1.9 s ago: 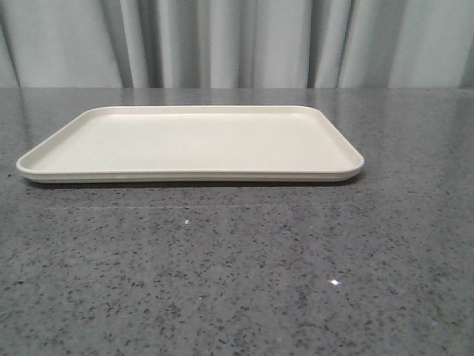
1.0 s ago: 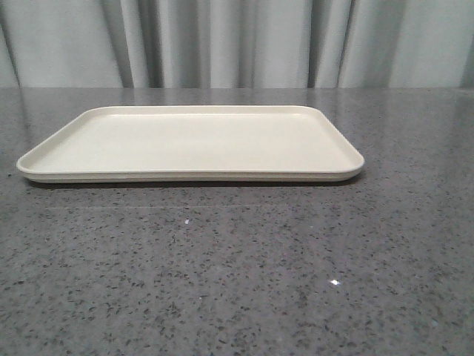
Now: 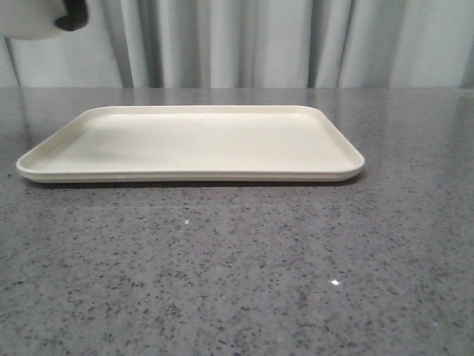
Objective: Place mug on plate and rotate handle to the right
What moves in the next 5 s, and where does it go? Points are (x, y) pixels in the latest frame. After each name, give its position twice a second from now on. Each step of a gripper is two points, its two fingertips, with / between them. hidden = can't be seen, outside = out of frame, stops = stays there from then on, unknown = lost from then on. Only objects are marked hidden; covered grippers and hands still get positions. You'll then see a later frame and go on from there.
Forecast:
white smiley mug with black handle: (31, 0) (161, 56) (184, 79) (183, 96) (183, 109) (185, 109) (186, 110) stops
left black gripper: outside (137, 17)/(123, 19) (160, 44)/(146, 46) (160, 61)/(146, 62) (160, 74)/(146, 76) (162, 74)/(147, 76) (166, 62)/(147, 64) (176, 16)/(156, 19) outside outside outside

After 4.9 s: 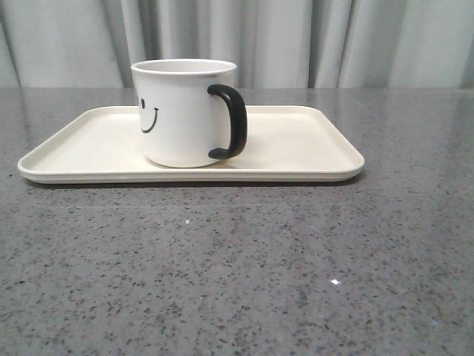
white smiley mug with black handle: (187, 113) (187, 113) (187, 113) (187, 113) (185, 113) (182, 87) (179, 61) (191, 48) (204, 36) (207, 50) (214, 82)
right black gripper: outside outside outside (224, 41)/(247, 47) (201, 66)/(226, 73) (201, 55)/(220, 61) (201, 44)/(214, 48) outside outside (206, 19)/(216, 22) (211, 51)/(221, 53)

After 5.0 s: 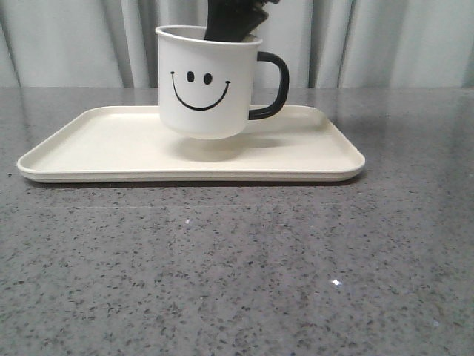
white smiley mug with black handle: (214, 82) (212, 99) (211, 106) stops
right black gripper: (211, 51)/(221, 53) (209, 69)/(219, 70) (208, 76)/(218, 77) (208, 76)/(218, 77) (206, 76)/(221, 77) (202, 68)/(218, 68) (189, 40)/(202, 36) outside outside outside outside

